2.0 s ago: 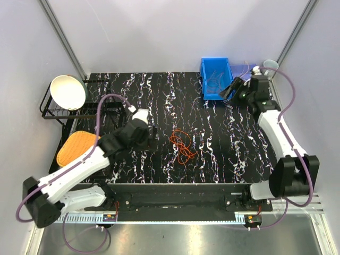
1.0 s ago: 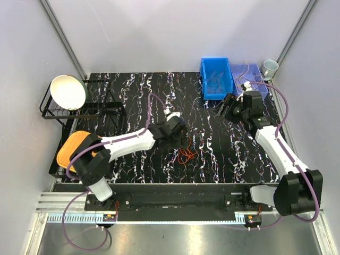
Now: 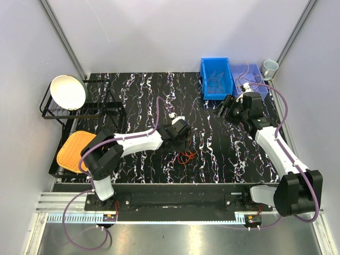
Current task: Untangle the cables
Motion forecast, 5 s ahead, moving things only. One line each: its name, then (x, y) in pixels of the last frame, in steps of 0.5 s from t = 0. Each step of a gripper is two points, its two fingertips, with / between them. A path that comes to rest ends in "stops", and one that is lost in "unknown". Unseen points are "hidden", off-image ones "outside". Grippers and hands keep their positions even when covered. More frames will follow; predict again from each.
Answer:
orange cable: (183, 147) (183, 147) (183, 147) (184, 149) (184, 150) (181, 143) (178, 138) (176, 140) (175, 140) (175, 137) (161, 145)
robot's left gripper: (178, 149)/(187, 149) (176, 149)/(190, 150) (182, 148)/(196, 149) (178, 150)/(191, 150) (184, 151)/(184, 151) (182, 140)/(182, 140) (178, 133)/(178, 133) (176, 136)/(176, 136) (175, 137)/(175, 137) (173, 139)/(173, 139) (146, 137)/(146, 137)
robot's right gripper: (213, 112)/(223, 116) (213, 112)/(224, 116) (213, 112)/(224, 116) (213, 113)/(224, 117) (213, 113)/(224, 117) (209, 114)/(219, 118) (197, 120)/(205, 123) (183, 133)/(190, 135) (182, 133)/(183, 133) (183, 131)/(183, 131) (217, 100)/(217, 100)

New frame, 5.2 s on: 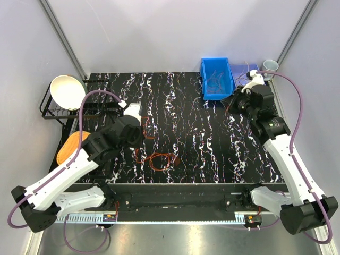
orange cable: (156, 149) (151, 148) (158, 134) (156, 128) (151, 125) (149, 127) (148, 129) (147, 128) (152, 128) (178, 102) (196, 75)
robot's left gripper: (144, 137)/(144, 137) (147, 136)/(147, 136) (159, 112)/(159, 112) (149, 105)/(149, 105) (141, 92)/(141, 92) (142, 97)/(142, 97) (138, 99)/(138, 99) (135, 100)/(135, 100) (133, 106)/(133, 106) (143, 124)/(160, 116) (133, 134)/(150, 129)
robot's right gripper: (222, 100)/(222, 100) (195, 117)/(201, 117) (178, 130)/(184, 128) (170, 141)/(177, 136) (160, 137)/(168, 130) (151, 138)/(160, 130) (146, 134)/(155, 129) (148, 129)/(149, 129) (158, 118)/(158, 118) (176, 81)/(176, 81) (205, 45)/(205, 45)

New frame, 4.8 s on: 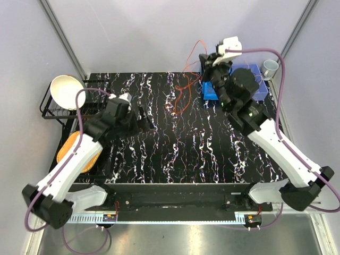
orange cable: (187, 82) (217, 59) (217, 56) (220, 52) (222, 52) (218, 66) (216, 73) (217, 82) (218, 88) stops
robot's left gripper: (136, 133)/(153, 127) (122, 140)/(140, 138) (117, 149)/(136, 149) (111, 143)/(131, 144) (110, 147)/(130, 147) (112, 145)/(132, 144) (113, 143)/(132, 142) stops
robot's right gripper: (201, 55)/(201, 55) (220, 28)/(220, 28) (229, 25)/(229, 25) (228, 20)/(228, 20) (232, 19)/(232, 19) (223, 44)/(223, 44) (221, 50)/(221, 50) (212, 63)/(223, 64) (212, 62)/(223, 65) (215, 75)/(226, 78) (215, 86)/(225, 91)

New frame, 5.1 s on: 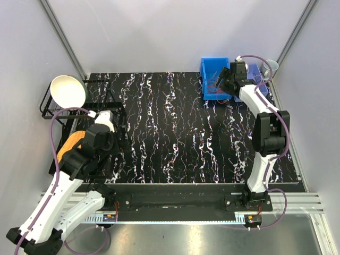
orange cable: (218, 89) (218, 89) (218, 89) (218, 89) (218, 89) (218, 89) (218, 89) (218, 89) (218, 89) (219, 86) (217, 80)
robot's right gripper: (215, 85)/(225, 91) (217, 84)/(225, 89) (221, 84)/(221, 84) (218, 84)/(225, 88) (220, 89)/(226, 93) (222, 89)/(229, 94) (220, 95)/(226, 99) (220, 88)/(227, 93) (222, 92)/(223, 93) (222, 84)/(222, 84) (215, 64)/(215, 64)

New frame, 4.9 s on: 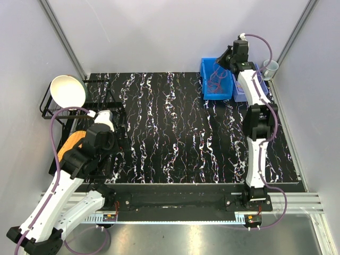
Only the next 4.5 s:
robot's left gripper: (111, 142)/(130, 140) (111, 142)/(130, 140) (111, 142)/(130, 140) (110, 142)/(130, 140) (109, 141)/(128, 138) (109, 134)/(126, 134) (100, 124)/(114, 121) (103, 119)/(120, 118) stops
robot's right gripper: (217, 62)/(217, 62) (212, 88)/(212, 88) (213, 72)/(223, 77) (224, 95)/(239, 100) (233, 111)/(249, 118) (230, 113)/(246, 119) (226, 124)/(242, 125) (230, 125)/(247, 126) (232, 122)/(249, 123) (233, 115)/(249, 117)

